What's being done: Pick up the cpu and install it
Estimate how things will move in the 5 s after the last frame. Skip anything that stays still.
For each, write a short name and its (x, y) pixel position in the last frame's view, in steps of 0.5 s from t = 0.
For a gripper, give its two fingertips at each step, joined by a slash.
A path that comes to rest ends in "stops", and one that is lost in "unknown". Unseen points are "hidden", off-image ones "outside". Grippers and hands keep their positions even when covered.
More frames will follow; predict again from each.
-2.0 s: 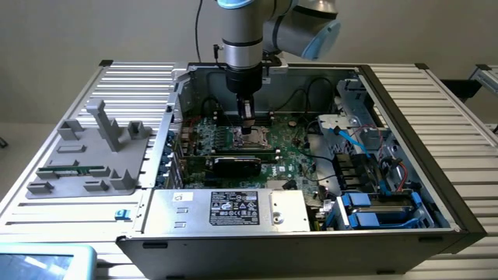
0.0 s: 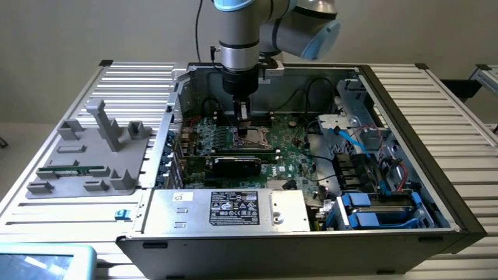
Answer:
black robot gripper: (243, 137)/(243, 132) (241, 137)/(241, 133) (239, 138)/(239, 133) (238, 138)/(238, 134) (237, 139)/(237, 134) (237, 139)/(237, 135) (237, 139)/(237, 134) (237, 138)/(237, 133) (236, 136)/(236, 131) (233, 135)/(233, 130) (230, 135)/(230, 130)

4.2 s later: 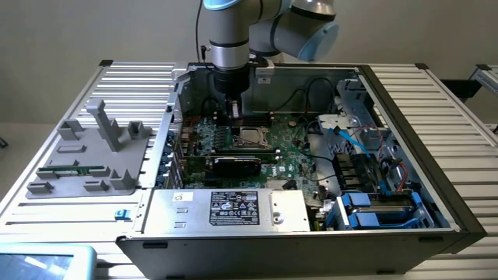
black robot gripper: (235, 135)/(235, 131) (232, 135)/(232, 130) (230, 135)/(230, 130) (230, 134)/(230, 129) (230, 133)/(230, 128) (230, 129)/(230, 125) (230, 126)/(230, 121) (230, 122)/(230, 118) (230, 119)/(230, 115) stops

